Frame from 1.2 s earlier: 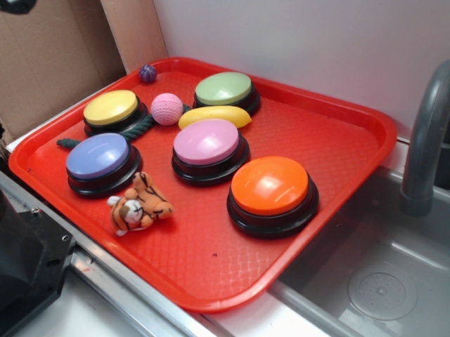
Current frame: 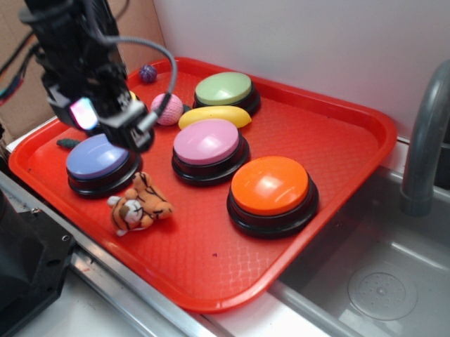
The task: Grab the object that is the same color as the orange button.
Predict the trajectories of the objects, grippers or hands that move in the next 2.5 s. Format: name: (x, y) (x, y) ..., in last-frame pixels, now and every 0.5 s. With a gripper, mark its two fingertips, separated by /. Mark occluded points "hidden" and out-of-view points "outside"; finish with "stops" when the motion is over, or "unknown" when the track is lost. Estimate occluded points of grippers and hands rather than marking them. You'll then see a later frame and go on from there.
orange plush tiger: (139, 206) (139, 206) (139, 206) (138, 205) (136, 172) (126, 96)
robot's right gripper: (95, 128)/(137, 143) (121, 181)/(159, 201) (126, 211)/(166, 232) (129, 221)/(161, 238) (129, 203)/(156, 217) (122, 113)/(151, 124)

